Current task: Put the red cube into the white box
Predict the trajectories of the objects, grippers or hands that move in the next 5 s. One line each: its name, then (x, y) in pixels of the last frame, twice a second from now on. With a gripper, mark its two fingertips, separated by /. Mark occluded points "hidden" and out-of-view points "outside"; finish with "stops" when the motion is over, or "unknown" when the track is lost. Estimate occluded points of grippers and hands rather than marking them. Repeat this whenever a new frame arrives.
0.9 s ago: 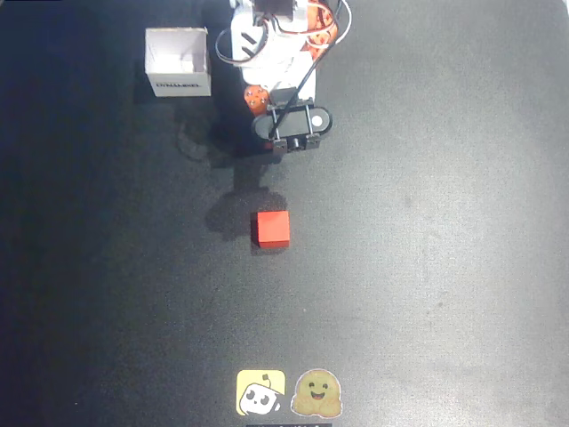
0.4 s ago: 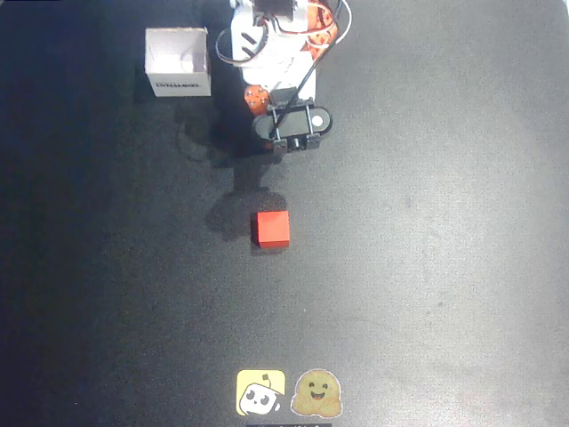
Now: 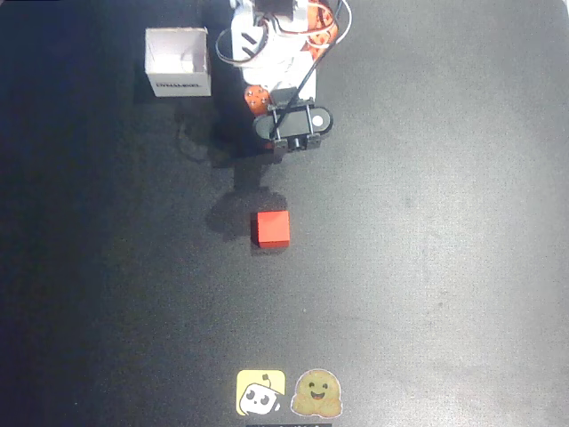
red cube: (274, 229) (274, 229) (274, 229) (274, 229) (274, 229) (274, 229) (274, 229) (274, 229) (275, 228) (276, 226) (204, 116)
gripper: (285, 139)/(285, 139) (286, 139)/(286, 139) (285, 137)/(275, 138) (280, 165)/(264, 167) (281, 205)/(264, 208) (280, 222)/(259, 226) (280, 222)/(245, 228) (298, 219)/(263, 226) (299, 227)/(282, 231) (280, 212)/(262, 215) (224, 136)/(206, 132)

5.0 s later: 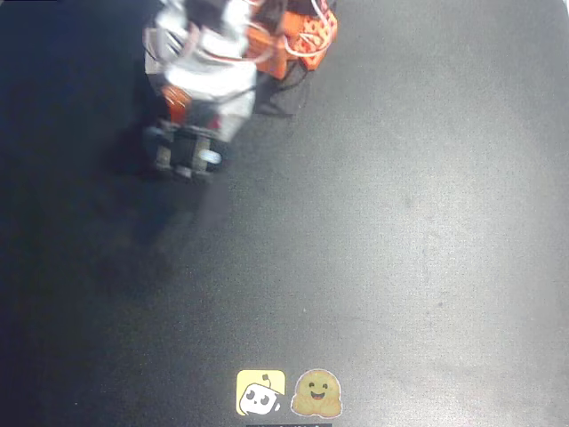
red cube: (204, 116) (159, 61) (157, 45) (181, 51) (183, 54) (179, 56) stops
gripper: (224, 136)/(206, 132) (176, 74)/(162, 63) (175, 61)/(162, 49) (183, 57)/(161, 39) (173, 59)/(171, 57) (237, 134)/(237, 134) (265, 124)/(265, 124) (283, 138)/(283, 138) stops

